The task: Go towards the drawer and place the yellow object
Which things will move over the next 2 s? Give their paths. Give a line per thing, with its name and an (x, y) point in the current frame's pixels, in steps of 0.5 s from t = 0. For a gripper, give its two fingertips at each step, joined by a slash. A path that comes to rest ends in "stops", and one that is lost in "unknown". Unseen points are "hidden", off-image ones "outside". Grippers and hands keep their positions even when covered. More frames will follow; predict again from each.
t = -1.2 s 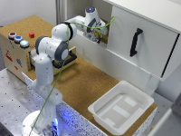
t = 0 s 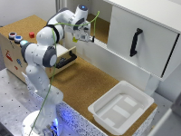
yellow block: (75, 40) (66, 42) (58, 44) hidden hidden
gripper: (78, 37)/(75, 36) (68, 40)/(64, 40) (61, 41)/(57, 42) (56, 44)/(53, 45) (54, 44)/(51, 45)

